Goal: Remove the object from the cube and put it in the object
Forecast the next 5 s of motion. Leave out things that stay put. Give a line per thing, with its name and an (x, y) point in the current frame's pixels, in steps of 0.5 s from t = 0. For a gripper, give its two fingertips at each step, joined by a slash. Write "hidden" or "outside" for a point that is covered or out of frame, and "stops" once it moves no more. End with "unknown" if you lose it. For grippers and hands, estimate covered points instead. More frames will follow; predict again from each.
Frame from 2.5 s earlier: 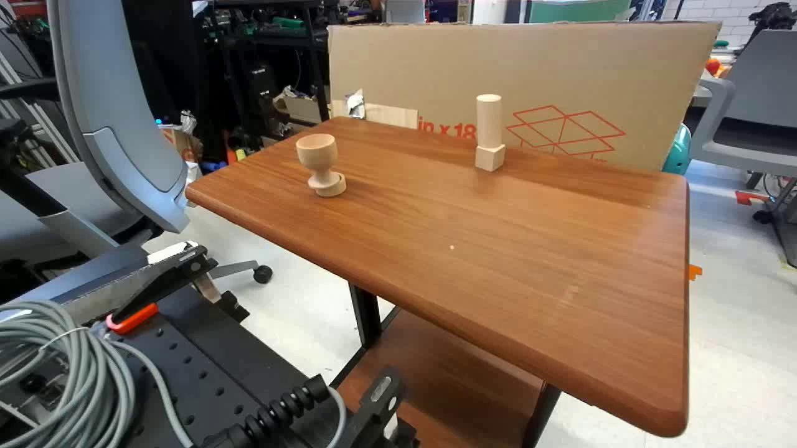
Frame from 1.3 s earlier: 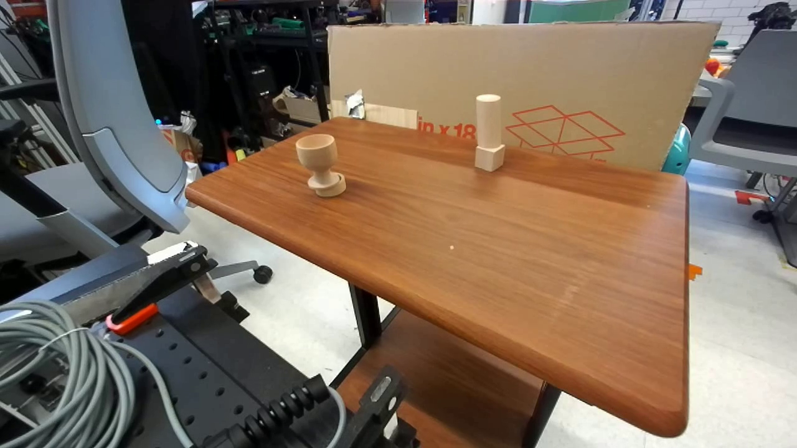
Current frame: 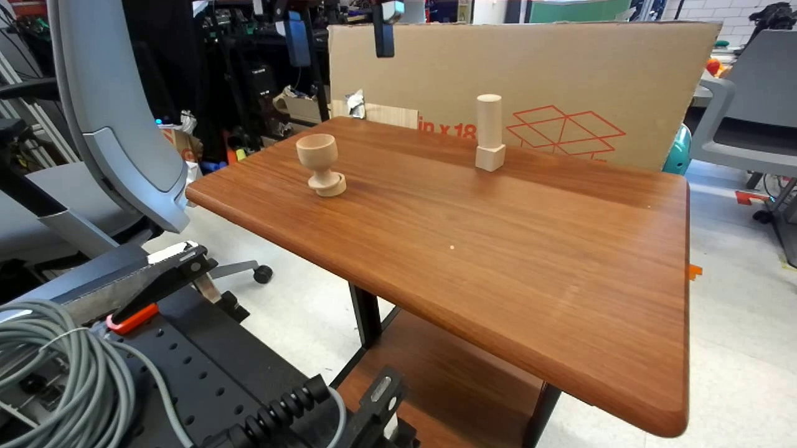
wooden cylinder: (489, 122) (489, 122) (489, 122) (489, 122) (489, 122) (490, 122) (489, 116) (476, 98) (435, 94) (351, 115) (299, 112)
gripper: (380, 62)/(303, 68) (466, 12)/(392, 15) (501, 37)/(439, 37) (523, 78)/(464, 76) (518, 96)/(463, 93) (509, 113)/(466, 111) (496, 113)/(476, 113) (490, 86)/(469, 87) (447, 84)/(423, 86) (356, 105)/(332, 110) (303, 104)/(278, 111)

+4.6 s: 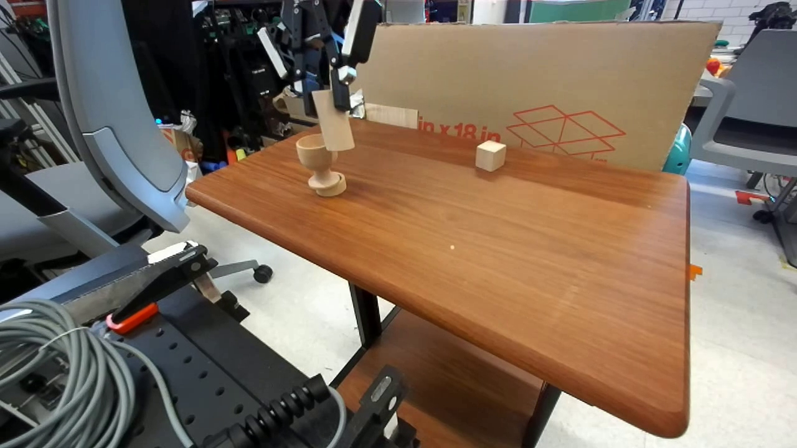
wooden cylinder: (333, 119) (293, 110) (286, 97) (294, 94) (305, 98) (309, 102) (309, 107) (307, 108) (305, 105) (304, 103) (305, 112)
gripper: (340, 109)/(316, 115) (299, 98)/(274, 105) (292, 85)/(267, 92) (300, 82)/(277, 89) (313, 87)/(290, 93) (316, 91)/(294, 97) (315, 96)/(293, 102) (314, 97)/(291, 103) (312, 95)/(288, 101) stops

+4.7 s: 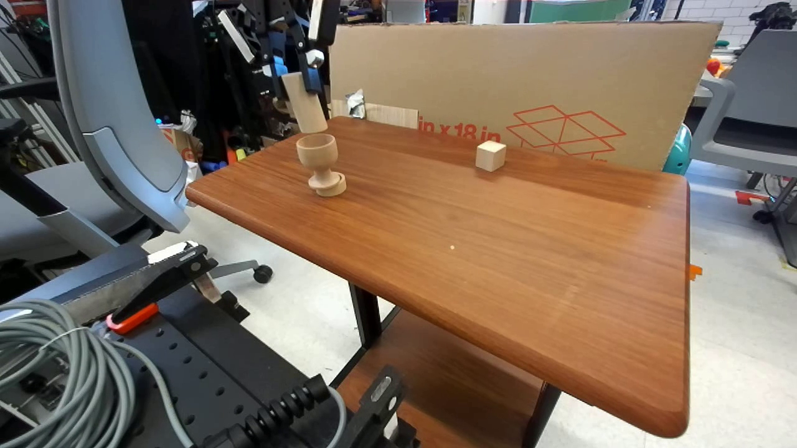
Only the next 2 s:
wooden cylinder: (304, 102) (306, 121) stops
gripper: (312, 91)/(288, 97) (322, 84)/(277, 96) (328, 74)/(264, 90) (314, 77)/(253, 85) (345, 41)/(279, 46)

